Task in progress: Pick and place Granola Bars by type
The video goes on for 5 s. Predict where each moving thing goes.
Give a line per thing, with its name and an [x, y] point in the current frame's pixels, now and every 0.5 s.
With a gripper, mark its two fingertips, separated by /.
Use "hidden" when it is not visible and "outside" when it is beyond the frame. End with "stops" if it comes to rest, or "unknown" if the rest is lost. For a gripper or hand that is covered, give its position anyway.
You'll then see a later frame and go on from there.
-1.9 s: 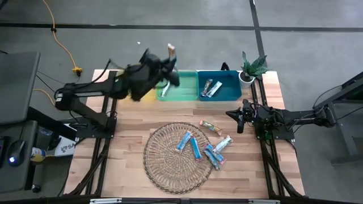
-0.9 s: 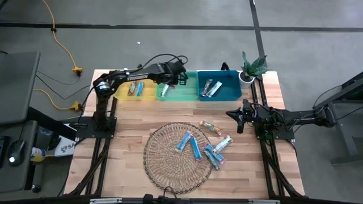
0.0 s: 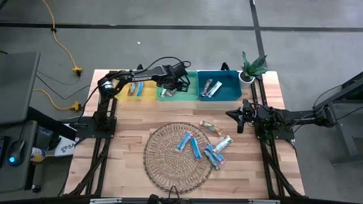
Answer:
robot's left gripper: [173, 86]/[179, 87] [179, 69]/[184, 72] [174, 74]/[176, 82] [174, 95]/[176, 104] [169, 107]/[174, 113] [176, 126]/[182, 130] [179, 134]/[183, 137] [179, 142]/[183, 145] [182, 145]/[186, 148] [179, 137]/[187, 144] [177, 137]/[186, 143]

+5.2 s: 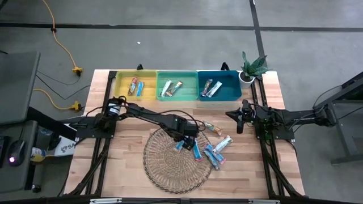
blue granola bar: [183, 142] [183, 142] [184, 142] [184, 143] [184, 143] [185, 142] [190, 135] [196, 125] [201, 135] [199, 134] [187, 70]
robot's left gripper: [178, 137]/[186, 144] [179, 139]/[187, 145] [179, 139]/[187, 145] [180, 140]/[185, 144] [181, 141]/[184, 143] [181, 143]/[183, 144] [190, 134]/[192, 136] [195, 125]/[196, 127] [198, 138]/[197, 141] [198, 136]/[197, 138] [188, 73]/[189, 75]

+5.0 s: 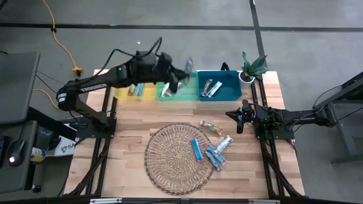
blue granola bar: [187, 70] hidden [181, 86] [182, 87] stops
robot's left gripper: [188, 73]/[189, 75] [171, 63]/[173, 63] [176, 80]/[179, 81] [179, 84]/[181, 84] [182, 86]/[185, 88] [184, 87]/[190, 89] [192, 80]/[195, 84] [182, 82]/[181, 86] [154, 95]/[152, 98] [153, 115]/[153, 115] [148, 116]/[148, 116]

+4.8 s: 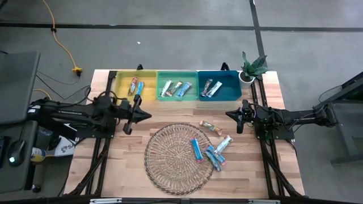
robot's left gripper: [152, 116]/[152, 116] [144, 116]/[144, 116] [141, 116]/[141, 116] [144, 119]/[144, 119] [146, 116]/[146, 116] stops
robot's right gripper: [225, 113]/[225, 113] [225, 113]/[225, 113] [225, 113]/[225, 113] [225, 113]/[225, 113] [225, 113]/[225, 113] [225, 116]/[225, 116] [227, 112]/[227, 112] [224, 123]/[224, 123] [222, 123]/[222, 123] [219, 123]/[219, 119] [213, 125]/[214, 115]

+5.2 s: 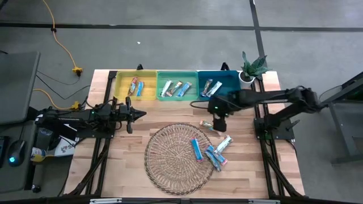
orange-brown granola bar: [211, 127] [211, 127] [211, 127] [211, 127] [211, 127] [211, 127] [211, 127] [211, 127] [209, 126] [195, 120] [177, 110]
robot's right gripper: [213, 121]/[215, 112] [209, 129]/[213, 122] [209, 129]/[213, 121] [208, 130]/[212, 123] [208, 130]/[212, 122] [208, 131]/[212, 123] [209, 130]/[212, 124] [210, 129]/[212, 125] [207, 129]/[208, 127] [192, 123]/[193, 121] [175, 111]/[175, 108]

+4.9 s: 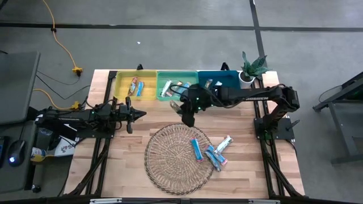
orange-brown granola bar: [180, 111] [171, 104] [168, 91] [175, 62] [182, 57] [185, 74] [189, 83] [191, 87] stops
robot's right gripper: [177, 113]/[178, 110] [168, 107]/[168, 104] [164, 95]/[165, 92] [174, 57]/[177, 55] [178, 61]/[180, 60] [183, 78]/[185, 77] [185, 80]/[187, 79] [188, 88]/[190, 88] [184, 89]/[190, 87] [183, 79]/[188, 76] [192, 86]/[194, 79]

